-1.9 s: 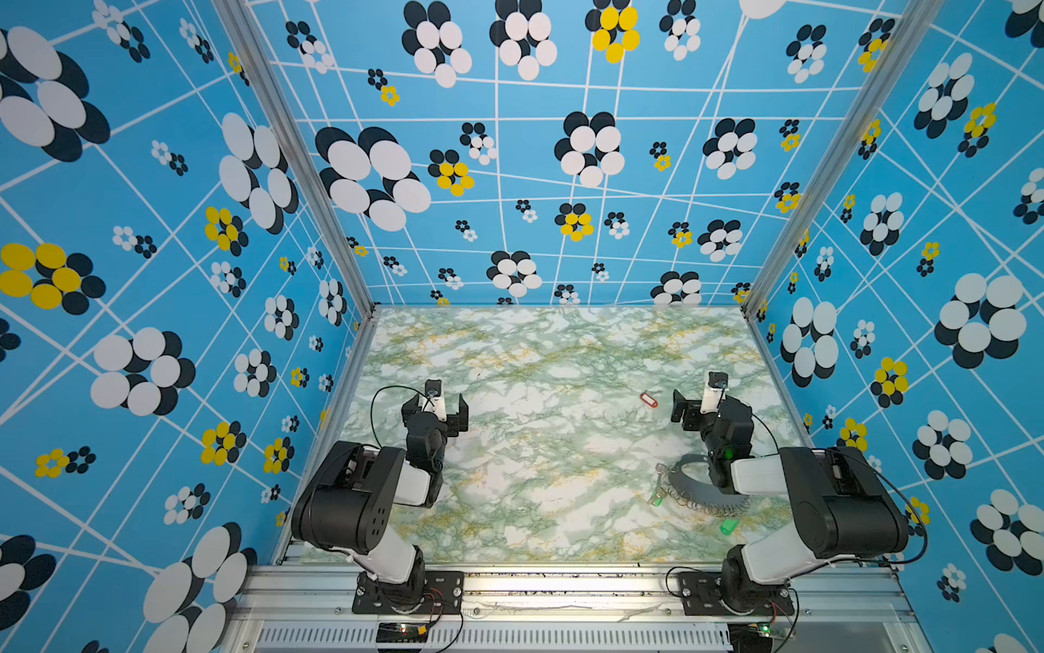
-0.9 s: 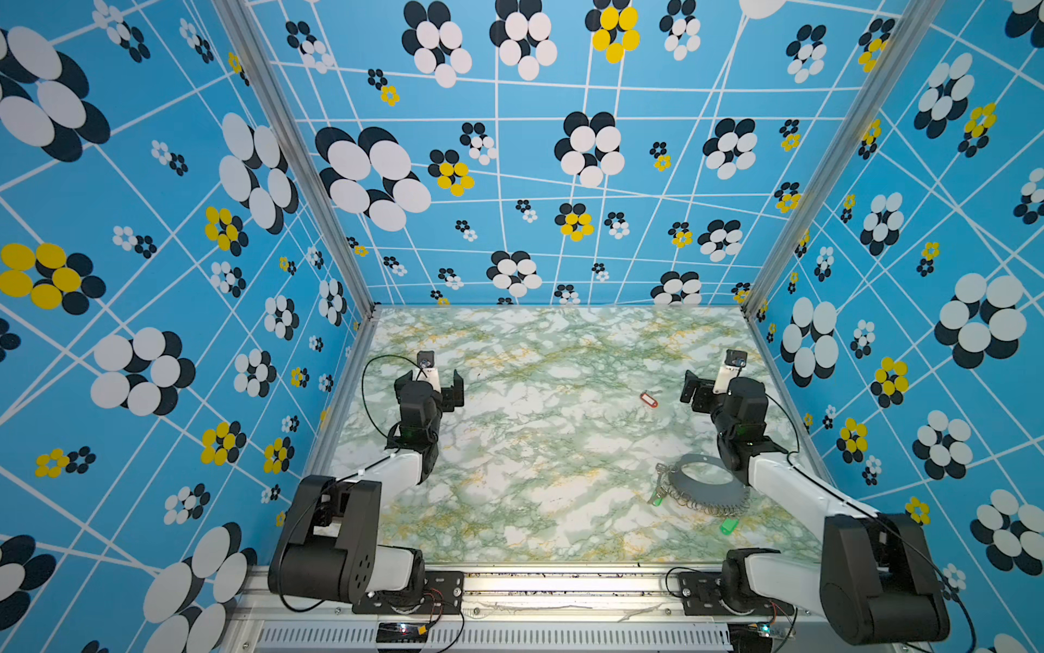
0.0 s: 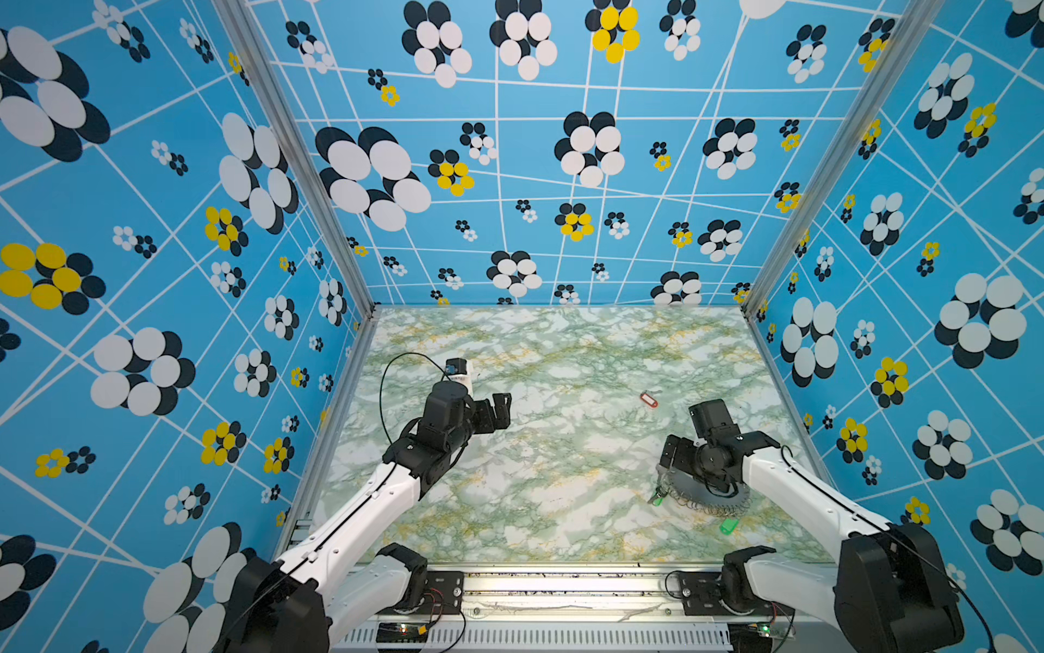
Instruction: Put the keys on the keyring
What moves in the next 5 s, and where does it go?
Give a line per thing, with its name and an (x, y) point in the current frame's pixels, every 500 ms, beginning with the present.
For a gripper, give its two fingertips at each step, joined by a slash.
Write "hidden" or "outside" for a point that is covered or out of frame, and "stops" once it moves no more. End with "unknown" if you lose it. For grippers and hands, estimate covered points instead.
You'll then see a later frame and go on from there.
grey metal keyring holder with green tags: (703, 485) (703, 485) (641, 478) (579, 472) (543, 467) stops
robot's left gripper: (471, 400)/(509, 397) (469, 421)/(507, 416) (462, 426)/(501, 420) (422, 431)/(462, 416) (423, 438)/(462, 423) (465, 440)/(501, 433) stops
robot's right gripper: (663, 458)/(702, 475) (646, 453)/(683, 468) (580, 447)/(615, 450) (507, 483)/(540, 470) (505, 488)/(540, 475) (565, 481)/(592, 479) (561, 465)/(578, 466) (556, 465)/(566, 466) (559, 472)/(566, 473) (563, 472)/(572, 469) (564, 482)/(573, 478)

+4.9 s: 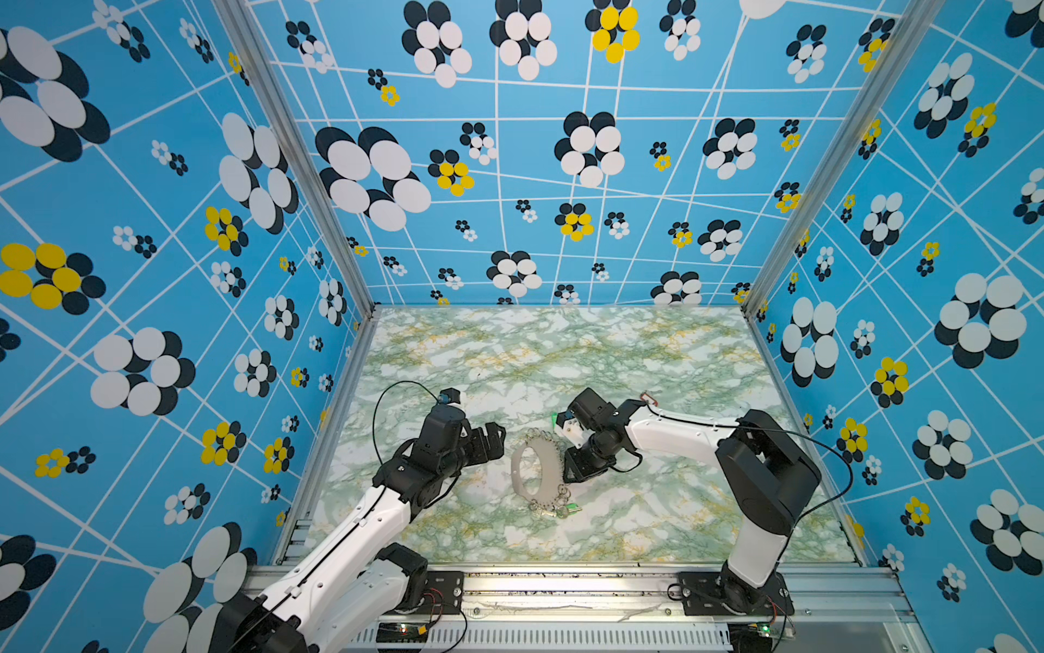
grey metal keyring holder with green tags: (540, 469) (540, 469) (540, 469) (540, 469) (540, 469) (551, 471) (570, 476) (589, 480) (593, 462) (595, 451) (597, 442)
robot's left gripper: (467, 439)/(504, 432) (467, 439)/(504, 431) (467, 438)/(504, 430) (467, 438)/(504, 430) (467, 438)/(504, 430) (466, 437)/(503, 429) (466, 434)/(504, 427) (494, 409)/(531, 419) (539, 402)/(568, 431) (558, 395)/(580, 422) (595, 431)/(610, 467)
robot's right gripper: (565, 480)/(574, 477) (562, 481)/(570, 478) (567, 484)/(571, 482) (567, 480)/(569, 480) (565, 481)/(572, 478) (565, 483)/(567, 482) (570, 478)/(570, 478) (585, 444)/(585, 444) (597, 422)/(598, 422) (601, 434)/(601, 434) (605, 423)/(605, 423)

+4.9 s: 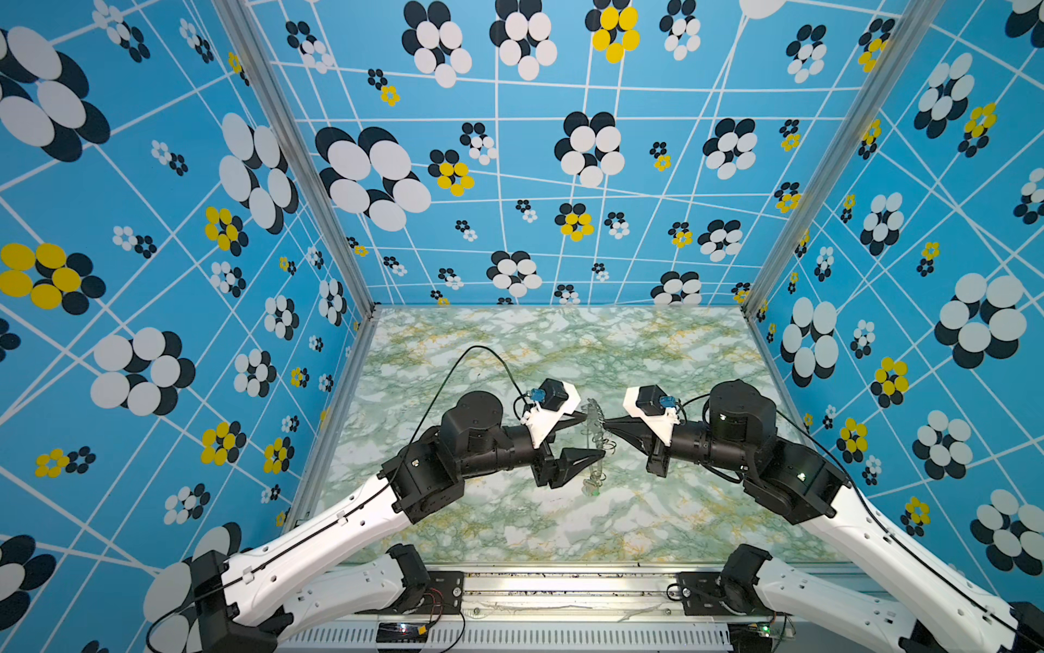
grey metal keyring holder with green tags: (595, 444) (601, 441) (591, 465) (597, 468) (608, 454) (605, 457) (615, 469) (612, 469) (606, 479) (602, 485) (597, 470)
robot's left gripper: (587, 418)/(604, 453) (596, 447)/(610, 485) (557, 403)/(578, 437) (587, 409)/(602, 439) (596, 424)/(606, 451) (606, 432)/(611, 449) (608, 435)/(612, 447) (613, 443)/(613, 445) (602, 453)/(603, 455) stops
robot's right gripper: (604, 425)/(604, 425) (607, 423)/(607, 423) (607, 436)/(607, 435) (607, 442)/(607, 442) (612, 439)/(612, 438) (612, 440)/(612, 440) (617, 441)/(617, 441) (617, 441)/(617, 441) (633, 463)/(641, 424) (624, 462)/(629, 428) (619, 454)/(624, 419)

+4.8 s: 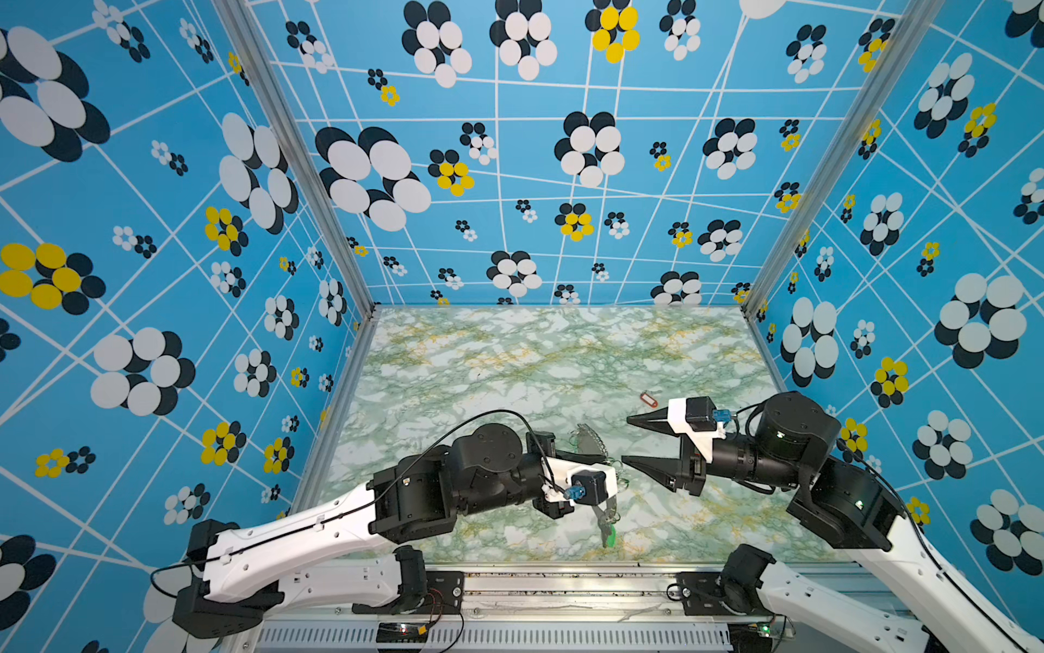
grey metal keyring holder with green tags: (599, 478) (594, 455) (592, 444) (596, 464) (597, 465) (598, 465) (600, 467) (599, 464) (599, 458) stops
robot's left gripper: (603, 458)/(604, 460) (605, 456)/(605, 458) (606, 451)/(606, 453) (607, 449)/(607, 451) (607, 449)/(607, 451) (608, 448)/(608, 450) (609, 452)/(609, 454) (608, 454)/(608, 456) (611, 454)/(612, 455) (608, 447)/(608, 448) (598, 435)/(598, 437)
robot's right gripper: (622, 457)/(627, 421) (614, 456)/(617, 424) (609, 485)/(612, 457) (618, 476)/(623, 454) (628, 478)/(636, 447) (642, 475)/(651, 439) (620, 448)/(624, 432) (620, 454)/(621, 449) (629, 451)/(629, 451) (627, 446)/(627, 446) (625, 488)/(626, 476)

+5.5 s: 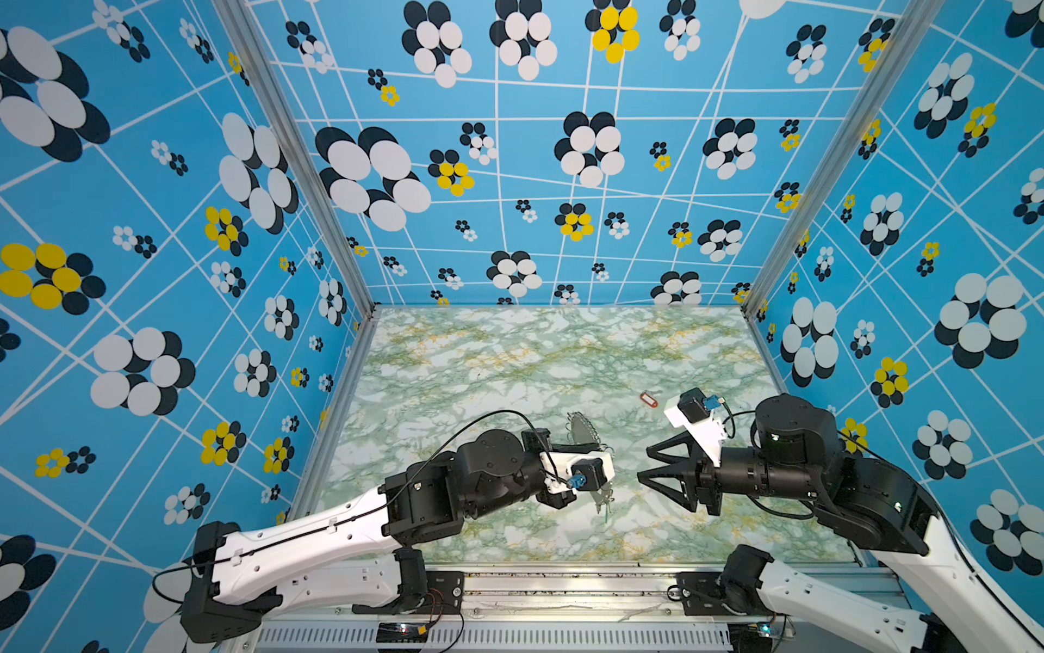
grey metal keyring holder with green tags: (590, 460) (584, 473) (574, 485) (573, 483) (571, 482) (567, 482) (565, 480) (573, 476) (582, 480) (588, 484) (597, 472)
key with red tag: (649, 398) (649, 398) (649, 398) (649, 398) (649, 398) (649, 398) (648, 398) (633, 400) (627, 414) (626, 453) (623, 469)
robot's left gripper: (596, 445)/(597, 446) (585, 457)/(585, 458) (577, 468)/(577, 470) (571, 467)/(571, 468) (569, 463)/(569, 464) (566, 462)/(567, 463) (565, 462)/(566, 463) (568, 457)/(569, 459) (587, 465)/(587, 467) (592, 468)/(592, 469) (603, 460)/(603, 461)
robot's right gripper: (638, 476)/(647, 453) (632, 436)/(655, 419) (651, 407)/(673, 412) (640, 392)/(652, 398) (640, 388)/(648, 393) (643, 388)/(646, 390) (646, 388)/(646, 388) (634, 383)/(634, 383) (628, 400)/(628, 400) (630, 453)/(630, 452) (625, 466)/(625, 466)

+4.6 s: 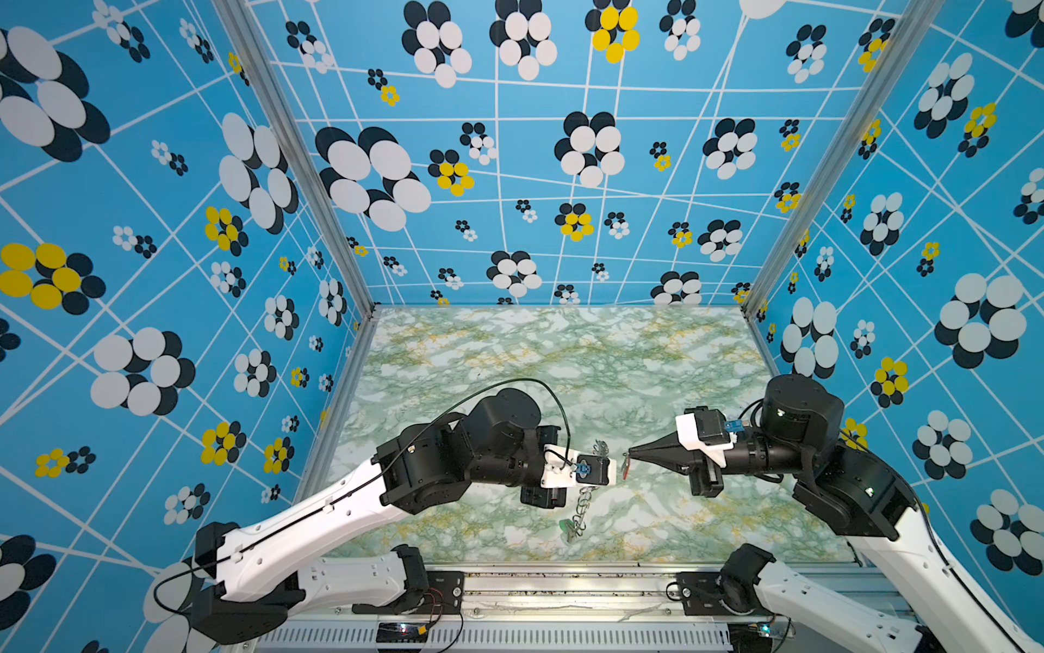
grey metal keyring holder with green tags: (589, 485) (600, 467) (607, 464) (608, 464) (608, 463) (606, 462) (605, 460) (605, 460) (608, 460) (604, 465) (602, 471)
robot's left gripper: (595, 471)/(595, 472) (606, 456)/(606, 457) stops

